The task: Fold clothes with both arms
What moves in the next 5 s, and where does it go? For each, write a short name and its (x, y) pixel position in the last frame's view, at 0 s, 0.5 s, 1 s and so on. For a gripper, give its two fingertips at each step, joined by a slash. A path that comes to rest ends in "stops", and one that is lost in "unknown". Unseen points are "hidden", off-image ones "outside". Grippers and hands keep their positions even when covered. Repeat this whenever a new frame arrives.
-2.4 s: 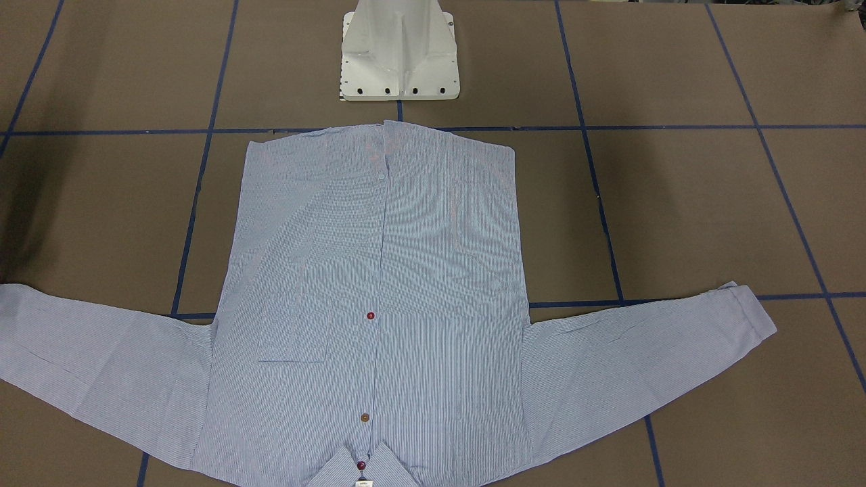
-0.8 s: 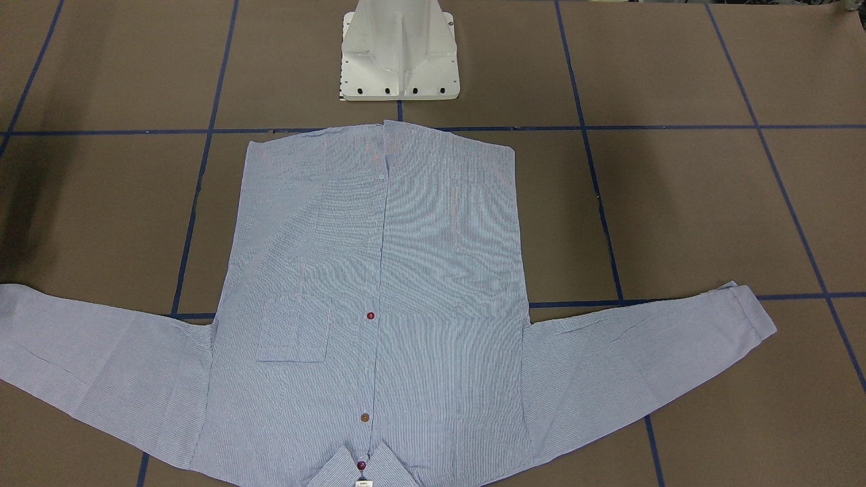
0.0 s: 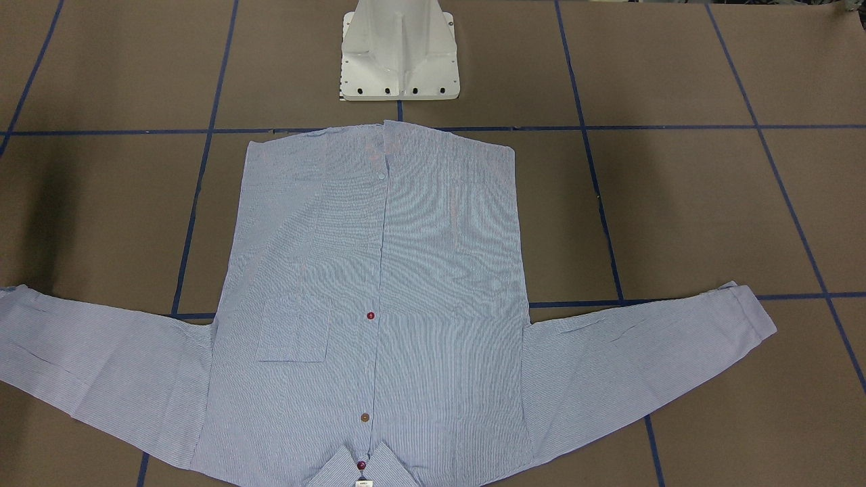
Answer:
light blue striped shirt: (372, 329) (386, 327) (401, 326) (405, 325) (409, 324) stops
robot's left gripper: outside outside outside outside outside outside outside outside outside outside/(848, 225) (864, 260)/(813, 257)
robot's right gripper: outside (42, 288)/(41, 288) (189, 281)/(188, 281) (319, 288)/(318, 289) (401, 305)/(400, 306) (442, 313)/(441, 313) (455, 319)/(454, 319) (484, 316)/(463, 322) (515, 300)/(463, 314) (462, 280)/(401, 287) (257, 260)/(184, 268)

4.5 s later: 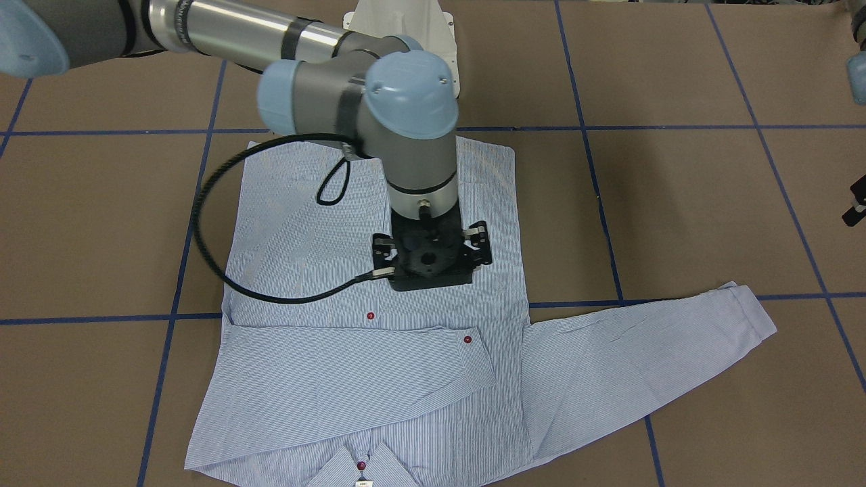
robot's left gripper: outside/(846, 226) (863, 260)/(812, 258) (842, 274)/(793, 276) (787, 283)/(744, 288) (778, 288)/(742, 294) (769, 299)/(743, 304) (765, 303)/(744, 307) (759, 302)/(739, 307) (753, 304)/(740, 307) stops
robot's right gripper: (456, 280)/(394, 286) (246, 258)/(173, 267) (91, 227)/(10, 243) (68, 218)/outside (65, 213)/outside (66, 213)/outside (66, 213)/outside (66, 213)/outside (66, 213)/outside (66, 214)/outside (74, 215)/outside

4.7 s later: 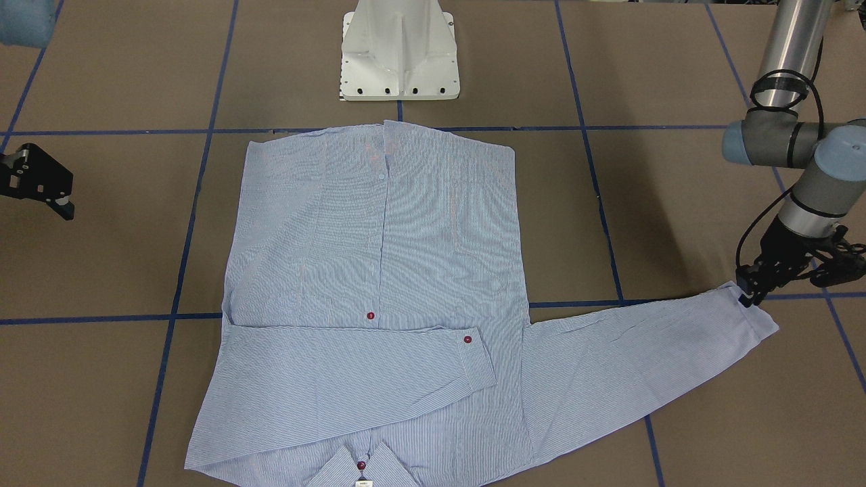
light blue striped shirt: (414, 323) (413, 323) (412, 323) (411, 323) (401, 322) (389, 320) (380, 316) (370, 313) stops
robot's left gripper: (751, 304)/(742, 306) (747, 304)/(747, 304) (738, 303)/(738, 304) (704, 305)/(704, 305) (650, 317)/(650, 317) (535, 302)/(535, 302) (417, 289)/(417, 289) (356, 263)/(356, 263) (345, 282)/(345, 282) (318, 264)/(318, 264) (309, 245)/(298, 245)
robot's right gripper: (68, 214)/outside (75, 215)/outside (76, 214)/outside (71, 212)/outside (59, 203)/outside (53, 200)/outside (36, 192)/outside (31, 192)/outside (30, 194)/outside stops

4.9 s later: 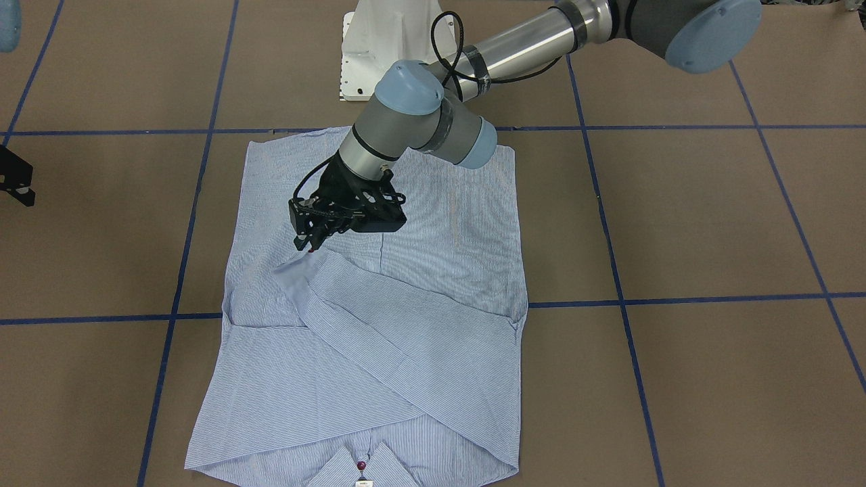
robot's left gripper: (306, 246)/(302, 246) (349, 230)/(308, 226) (426, 204)/(382, 196) (505, 174)/(460, 162) (521, 171)/(476, 161) stops
robot's right gripper: (30, 200)/outside (40, 198)/outside (75, 201)/(14, 211) (132, 183)/(82, 189) (219, 157)/(174, 160) (260, 142)/(217, 146) (275, 142)/(234, 146) (274, 142)/(233, 145) (267, 146)/(237, 147) stops

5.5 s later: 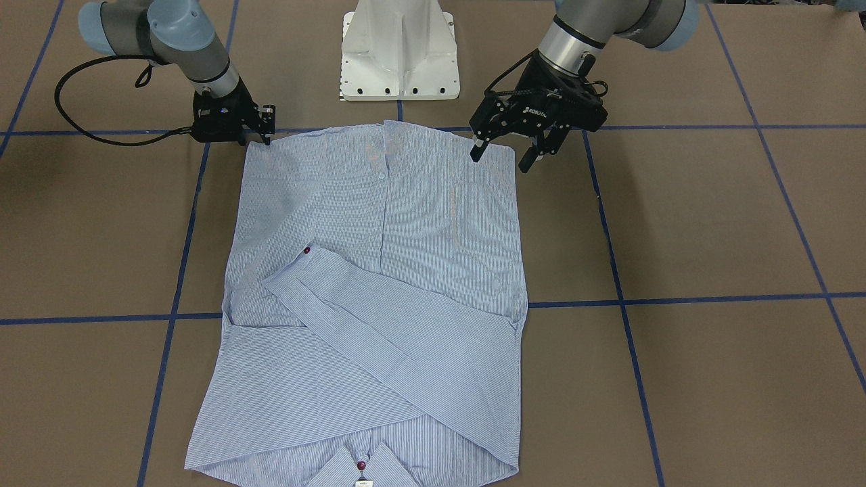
robot's left gripper: (519, 171)/(474, 160) (518, 171)/(474, 160) (518, 171)/(474, 161) (519, 173)/(475, 162) (522, 175)/(478, 165) (531, 172)/(491, 169) (528, 156)/(491, 159) (523, 151)/(487, 157) (517, 152)/(487, 157) stops
robot's right gripper: (267, 142)/(244, 143) (264, 143)/(242, 144) (262, 144)/(245, 144) (255, 144)/(255, 144) (259, 140)/(258, 140) stops

